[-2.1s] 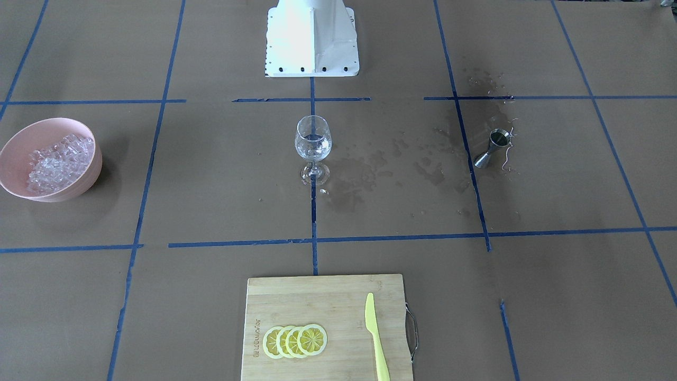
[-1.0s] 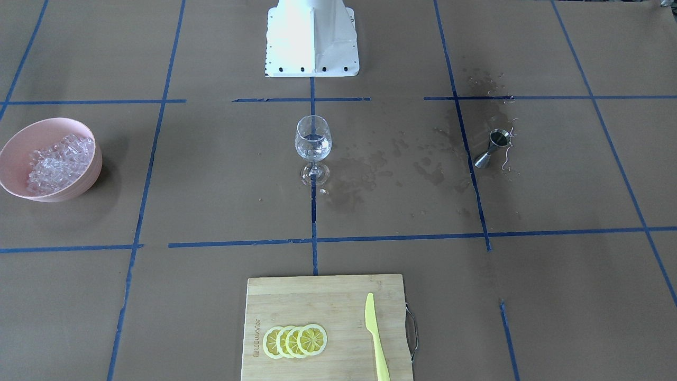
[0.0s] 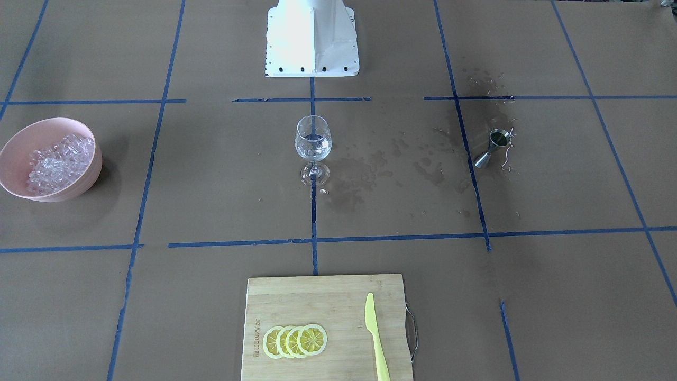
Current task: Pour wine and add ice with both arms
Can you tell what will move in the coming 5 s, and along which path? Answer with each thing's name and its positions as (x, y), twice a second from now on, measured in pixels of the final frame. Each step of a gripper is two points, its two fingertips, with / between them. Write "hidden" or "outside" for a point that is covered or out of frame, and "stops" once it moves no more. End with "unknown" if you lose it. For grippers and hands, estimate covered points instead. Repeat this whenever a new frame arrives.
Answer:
robot's left gripper: outside outside outside/(675, 128) (657, 158)/(607, 137) (575, 163)/(532, 147) (544, 150)/(504, 139) (524, 144)/(487, 136) (513, 146)/(478, 139) (507, 153)/(473, 147) (506, 155)/(475, 150) (499, 159)/(480, 156)

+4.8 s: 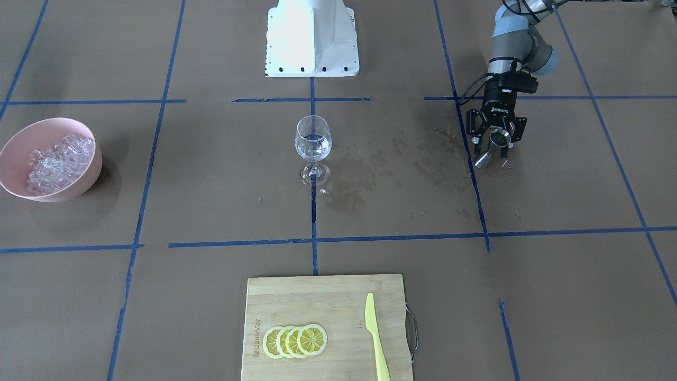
steel jigger: (493, 147) (493, 147) (493, 147) (494, 147) (495, 147) (490, 141) (481, 131) (457, 123) (413, 116) (377, 111) (354, 110)
robot's left gripper: (502, 158)/(478, 154) (499, 159)/(480, 156) (499, 159)/(480, 156) (498, 159)/(481, 156) (495, 159)/(487, 158) (495, 157)/(487, 156) (485, 148)/(477, 146) (457, 132)/(449, 129) (409, 126)/(402, 121) (374, 127)/(369, 121) (351, 125)/(346, 118)

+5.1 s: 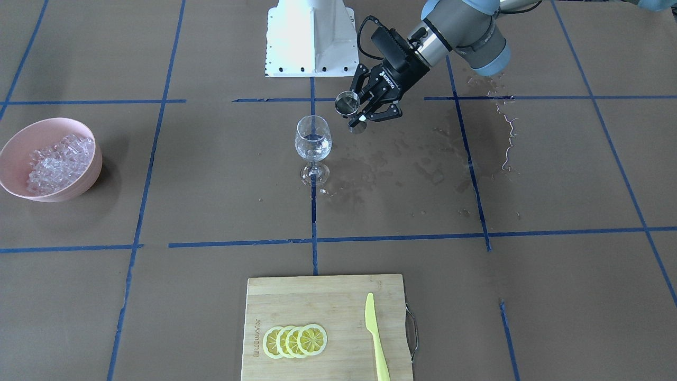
steel jigger: (351, 110) (347, 111) (343, 111) (339, 111) (336, 112) (338, 112) (341, 111) (344, 110) (346, 107) (343, 105) (339, 104)

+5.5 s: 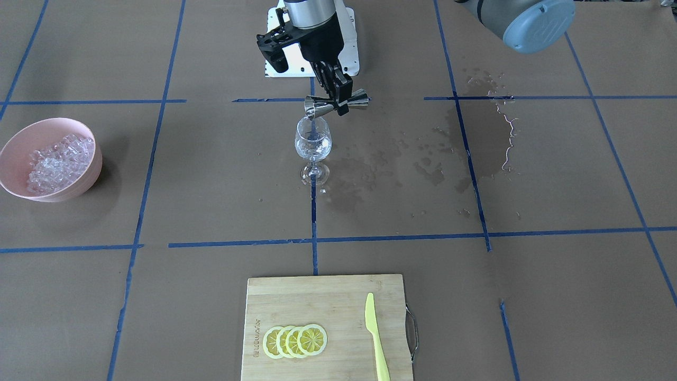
steel jigger: (334, 104) (334, 104) (335, 104) (346, 103) (366, 103) (401, 105) (454, 116) (480, 122) (493, 126) (506, 130) (501, 132)
robot's left gripper: (345, 113)/(341, 109) (344, 113)/(340, 109) (345, 113)/(341, 109) (348, 108)/(344, 104) (372, 111)/(366, 107) (408, 121)/(400, 117) (456, 128)/(447, 124) (518, 146)/(508, 143) (516, 142)/(507, 140) (505, 144)/(497, 142) (493, 148)/(485, 146)

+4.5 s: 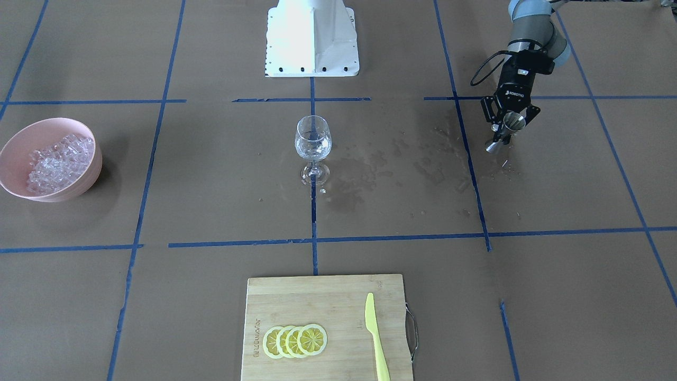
steel jigger: (507, 130) (501, 132) (496, 134) (491, 135) stops
robot's left gripper: (505, 144)/(496, 142) (493, 148)/(485, 146) (492, 149)/(484, 147) (489, 149)/(481, 147) (487, 147)/(479, 145) (487, 147)/(478, 145) (491, 147)/(474, 143) (504, 143)/(470, 135) (512, 139)/(478, 131) (509, 137)/(475, 129) (511, 129)/(476, 119)

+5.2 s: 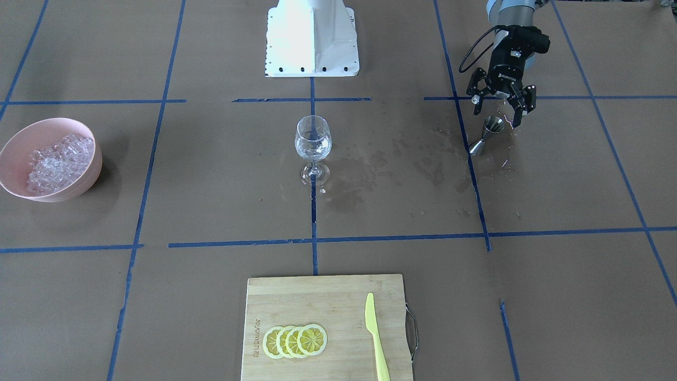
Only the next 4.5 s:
robot's left gripper: (515, 125)/(478, 114) (518, 118)/(479, 106) (541, 128)/(498, 116) (582, 152)/(534, 142) (657, 186)/(604, 170) outside outside outside outside outside

